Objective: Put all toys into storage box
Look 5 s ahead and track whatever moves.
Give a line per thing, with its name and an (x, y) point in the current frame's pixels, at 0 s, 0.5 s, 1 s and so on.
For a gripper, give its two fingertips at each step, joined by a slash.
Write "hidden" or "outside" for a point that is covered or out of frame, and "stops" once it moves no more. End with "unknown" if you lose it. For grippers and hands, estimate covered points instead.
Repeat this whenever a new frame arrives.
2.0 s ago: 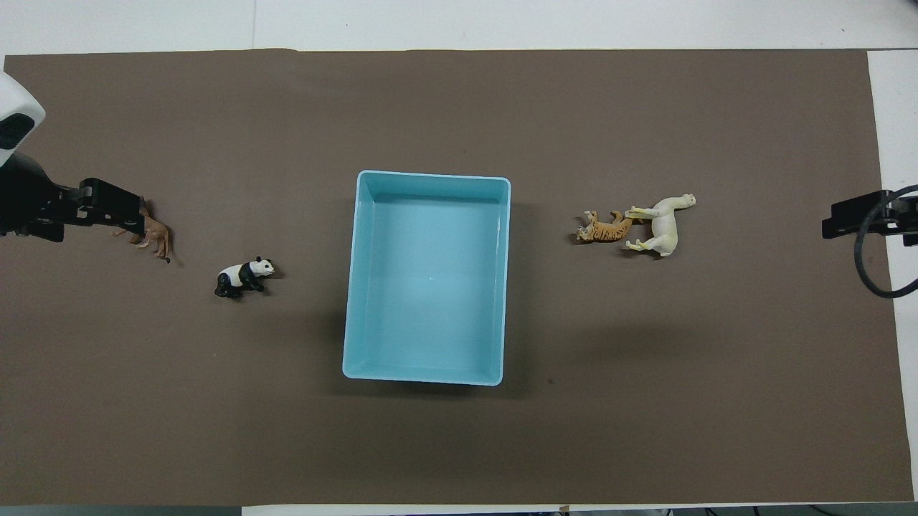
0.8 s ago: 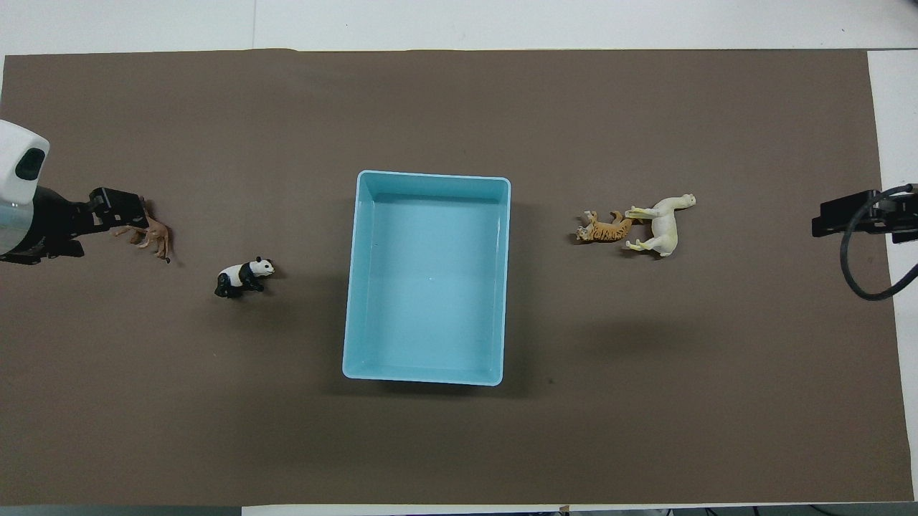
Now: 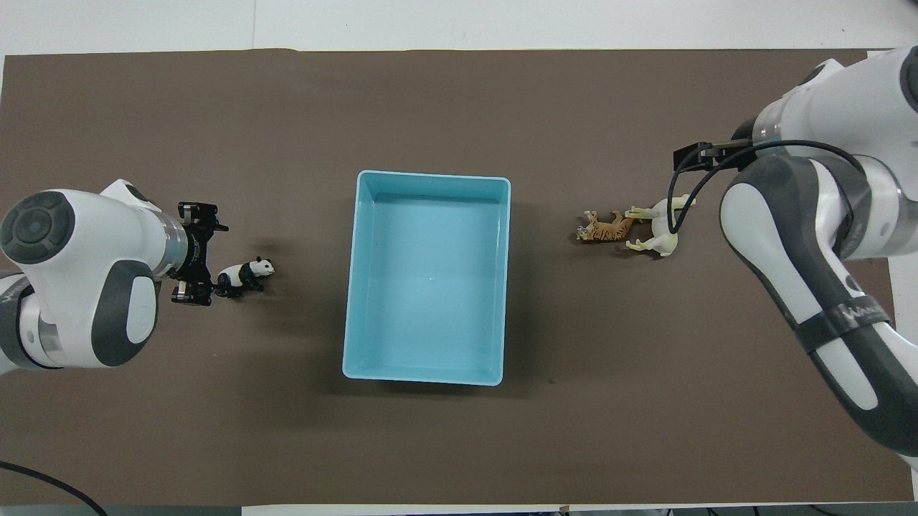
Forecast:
panda toy: (244, 277) (244, 277) (244, 277) (244, 277) (240, 265) (324, 231) (417, 279) (438, 291) hidden hidden (435, 290)
cream llama toy: (660, 226) (660, 226) (660, 226) (660, 226) (660, 226) (664, 224) (677, 218) (623, 200) (487, 275) (445, 315) (458, 324)
robot's left gripper: (220, 229)/(216, 282) (235, 241)/(243, 291) (245, 251)/(253, 300) (249, 256)/(258, 301) (245, 251)/(251, 281) (310, 201)/(311, 237) (432, 261)/(425, 302) (350, 243)/(332, 302) (159, 211)/(119, 259) (148, 200)/(105, 234) (151, 218)/(112, 252)
robot's right gripper: (737, 164)/(679, 167) (698, 192)/(645, 197) (699, 207)/(647, 210) (694, 213)/(643, 215) (686, 213)/(639, 215) (676, 216)/(654, 217) (690, 213)/(667, 213) (662, 190)/(635, 186) (480, 265)/(451, 259) (522, 289)/(453, 281) (670, 202)/(606, 194)

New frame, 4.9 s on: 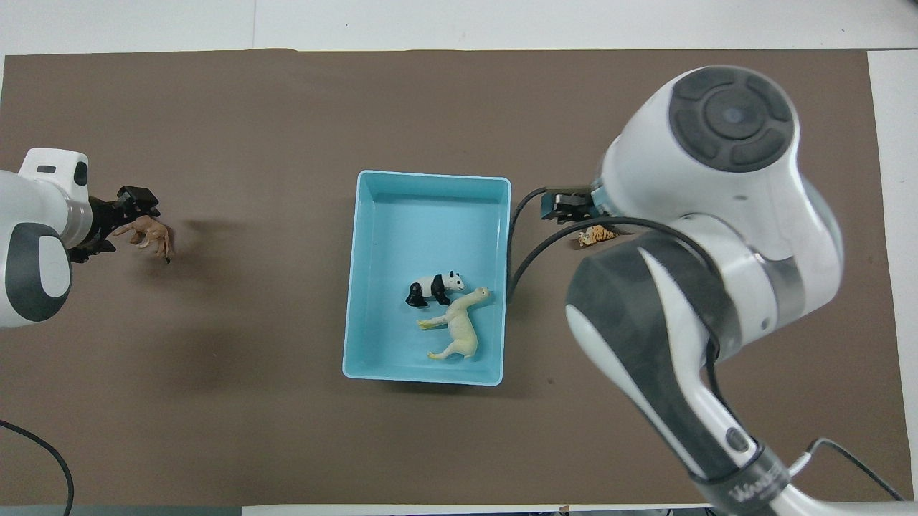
brown lion toy: (146, 229) (146, 229) (146, 229) (145, 203) hidden hidden hidden (387, 282) stops
orange tiger toy: (607, 226) (607, 226) (607, 226) (607, 226) (606, 226) (605, 225) (603, 222) (515, 222) (422, 253) (399, 310) (402, 348)
robot's left gripper: (150, 212)/(109, 246) (159, 219)/(124, 255) (157, 222)/(135, 249) (139, 203)/(128, 218) (304, 195)/(294, 213) (411, 247)/(402, 266) (394, 235)/(366, 290) (183, 228)/(125, 273) (137, 238)/(64, 252) (125, 234)/(52, 240) (144, 246)/(71, 250)
robot's right gripper: (644, 213)/(576, 209) (658, 208)/(613, 179) (641, 226)/(611, 184) (627, 232)/(602, 192) (620, 234)/(596, 195) (613, 237)/(594, 206) (608, 226)/(599, 212) (579, 204)/(567, 187) (423, 271)/(396, 243) (562, 257)/(506, 215) (840, 228)/(769, 205)

